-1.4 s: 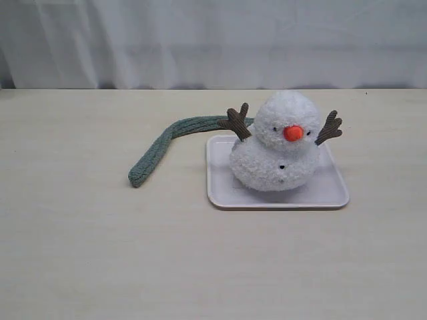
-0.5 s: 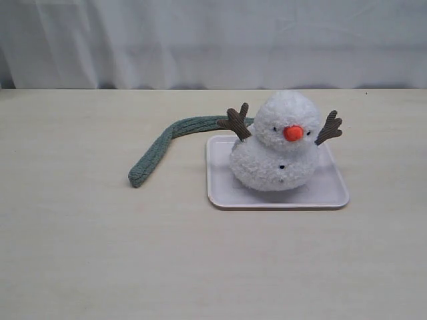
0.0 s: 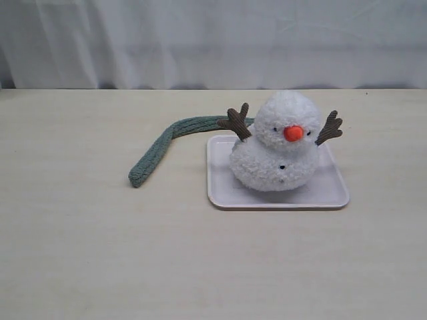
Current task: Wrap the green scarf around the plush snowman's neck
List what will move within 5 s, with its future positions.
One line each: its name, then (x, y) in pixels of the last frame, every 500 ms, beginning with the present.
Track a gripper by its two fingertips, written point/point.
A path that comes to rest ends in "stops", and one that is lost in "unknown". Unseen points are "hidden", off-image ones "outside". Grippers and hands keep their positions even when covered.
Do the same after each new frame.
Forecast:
green scarf: (181, 139) (181, 139) (181, 139) (181, 139) (181, 139) (181, 139) (181, 139) (181, 139) (181, 139) (180, 140) (190, 114)
robot's left gripper: outside outside (18, 69)/(18, 69) (101, 109)/(133, 122) (129, 96)/(160, 112) (139, 105)/(164, 120) (185, 113)/(204, 134) (179, 118)/(198, 137) (182, 120)/(196, 133) (184, 130)/(188, 134) (181, 116)/(181, 116)

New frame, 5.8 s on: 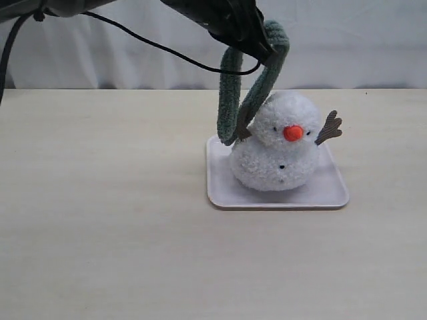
green scarf: (250, 80) (289, 60) (326, 57) (338, 70) (335, 94) (332, 118) (310, 122) (283, 121) (292, 134) (300, 134) (305, 131)
white plush snowman: (278, 143) (278, 143) (278, 143) (278, 143) (278, 143) (278, 143) (278, 143) (277, 143) (292, 146) (297, 147) (299, 147)
white rectangular tray: (276, 173) (276, 173) (276, 173) (276, 173) (276, 173) (276, 173) (276, 173) (276, 173) (284, 176) (287, 177) (288, 177)
robot's left gripper: (267, 41)/(268, 42) (322, 17)/(323, 18) outside (392, 19)/(392, 20) (422, 12)/(423, 13) (376, 70)/(377, 71) (312, 89)/(312, 90) (259, 81)/(260, 81) (279, 121)/(279, 122) (296, 99)/(296, 100) (294, 107)/(295, 108)

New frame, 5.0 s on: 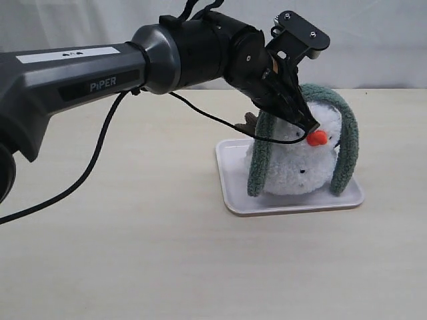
robot's left gripper: (294, 107)/(295, 108) (286, 96)/(305, 115) (290, 66)/(312, 86) (316, 86)/(319, 90) (309, 81)/(327, 112) (324, 90)/(325, 91) (316, 97)/(316, 98) (309, 87)/(320, 110) (312, 81)/(323, 104) (303, 78)/(315, 100) (279, 78)/(293, 101)

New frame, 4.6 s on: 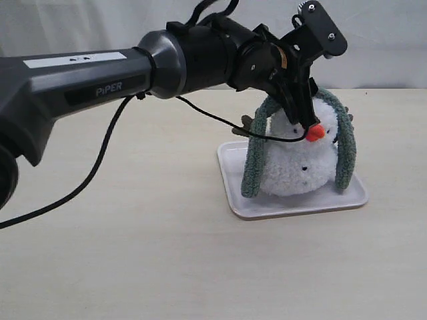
green scarf: (298, 133) (299, 132) (299, 132) (299, 132) (299, 132) (299, 132) (299, 132) (299, 132) (300, 132) (297, 132) (268, 131)
white plush snowman: (298, 145) (300, 146) (300, 146) (300, 146) (300, 146) (300, 146) (300, 146) (300, 146) (301, 146) (298, 147) (267, 146)
white rectangular tray: (292, 179) (292, 179) (292, 179) (292, 179) (292, 179) (292, 179) (292, 179) (292, 179) (292, 179) (289, 179) (261, 177)
robot's left gripper: (301, 75)/(312, 97) (272, 88)/(286, 109) (247, 102)/(257, 114) (184, 166)/(211, 175) (219, 167)/(244, 169) (214, 172)/(236, 173) (212, 183)/(235, 182) (196, 170)/(220, 173) (211, 183)/(235, 185) (209, 188)/(234, 190) (175, 185)/(199, 191)

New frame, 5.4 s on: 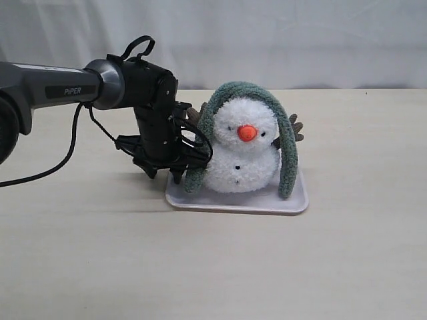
robot's left gripper: (156, 179)/(180, 185) (155, 163)/(179, 170) (141, 151)/(168, 158) (103, 102)/(117, 105) (14, 57)/(14, 57) outside outside outside outside outside outside

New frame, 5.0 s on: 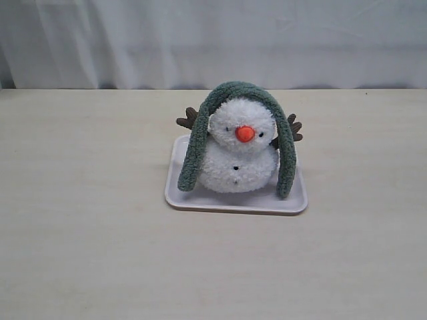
robot's right gripper: outside outside outside outside outside outside outside outside (308, 52)/(330, 52) (268, 67)/(281, 61) (244, 93)/(257, 78)

